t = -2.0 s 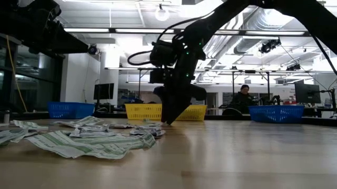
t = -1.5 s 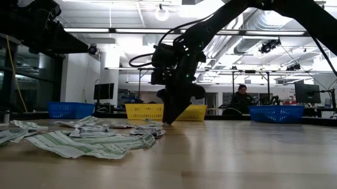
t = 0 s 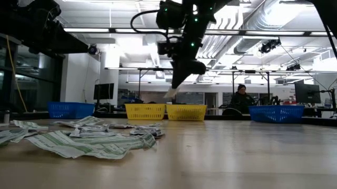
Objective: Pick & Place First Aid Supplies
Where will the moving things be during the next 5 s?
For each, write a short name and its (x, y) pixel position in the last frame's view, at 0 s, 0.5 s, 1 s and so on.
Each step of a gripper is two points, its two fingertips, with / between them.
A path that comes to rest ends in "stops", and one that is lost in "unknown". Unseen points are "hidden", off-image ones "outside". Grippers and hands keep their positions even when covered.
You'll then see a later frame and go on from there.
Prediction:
green and white bandage packet: (172, 92) (173, 97) (175, 101) hidden hidden hidden hidden hidden hidden hidden hidden
robot's right gripper: (175, 88)/(175, 88) (178, 85)/(178, 85) (176, 93)/(176, 93) (176, 99)/(176, 99) (174, 96)/(176, 95) (166, 92)/(168, 95) (167, 112)/(162, 108) (159, 106)/(164, 112) (160, 112)/(167, 120) (158, 112)/(165, 120) (151, 118)/(159, 127)

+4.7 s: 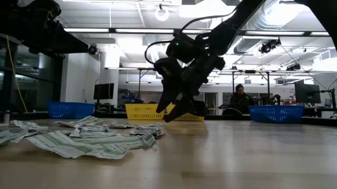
green and white bandage packet: (148, 125) (148, 125) (147, 125) (146, 125) (141, 123) stops
robot's right gripper: (157, 112)/(165, 120) (152, 120)/(160, 129) (156, 125)/(164, 133) (158, 129)/(163, 134) (161, 133)/(161, 133) (156, 120)/(156, 120) (152, 98)/(152, 98) (155, 99)/(155, 99) (148, 111)/(155, 114) (147, 116)/(155, 118) (147, 116)/(154, 116)

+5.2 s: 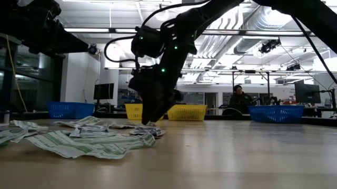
green and white bandage packet: (141, 125) (143, 124) (157, 115) (171, 105) (184, 99) hidden hidden hidden hidden hidden hidden
robot's right gripper: (145, 124)/(153, 124) (155, 134)/(159, 133) (158, 126)/(158, 126) (175, 85)/(175, 85) (192, 97)/(192, 97) (192, 101)/(194, 100) (184, 82)/(188, 82) (163, 70)/(164, 71) (153, 97)/(153, 97) (156, 112)/(155, 110) (147, 118)/(147, 116)

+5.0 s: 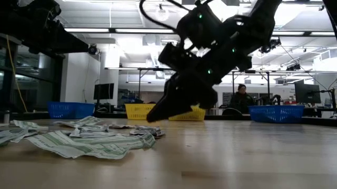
small white foil sachet: (147, 129) (148, 128) (153, 127) (163, 121) (205, 97) (250, 88) (271, 89) (272, 94) (271, 97) hidden hidden
robot's right gripper: (147, 118)/(147, 116) (155, 135)/(156, 132) (164, 142)/(165, 141) (164, 123)/(164, 123) (199, 91)/(199, 91) (256, 84)/(256, 84) (277, 85)/(277, 85) (279, 89)/(279, 89) (277, 95)/(277, 95) (273, 97)/(277, 94) (253, 90)/(259, 86)

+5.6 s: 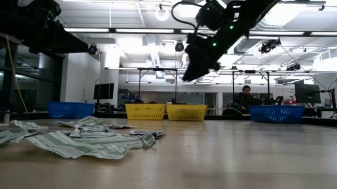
robot's right gripper: (184, 80)/(188, 81) (137, 92)/(142, 97) (104, 104)/(111, 111) (104, 110)/(111, 117) (100, 114)/(108, 121) (95, 112)/(103, 120) (90, 108)/(98, 117) (97, 116)/(102, 121) (90, 112)/(98, 122) stops

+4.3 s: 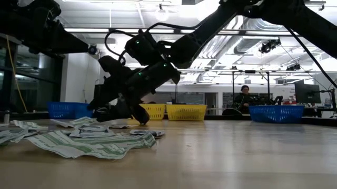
long green-striped bandage packet: (76, 122) (76, 122) (76, 122) (81, 115) (88, 106) (104, 98) (132, 101) (161, 103) (183, 106) hidden hidden
robot's right gripper: (87, 111)/(96, 122) (93, 104)/(102, 113) (82, 114)/(90, 124) (83, 119)/(87, 124) (90, 112)/(90, 112) (115, 84)/(115, 84) (167, 86)/(167, 86) (182, 87)/(182, 87) (189, 100)/(189, 100) (189, 97)/(194, 98) (181, 77)/(183, 79)

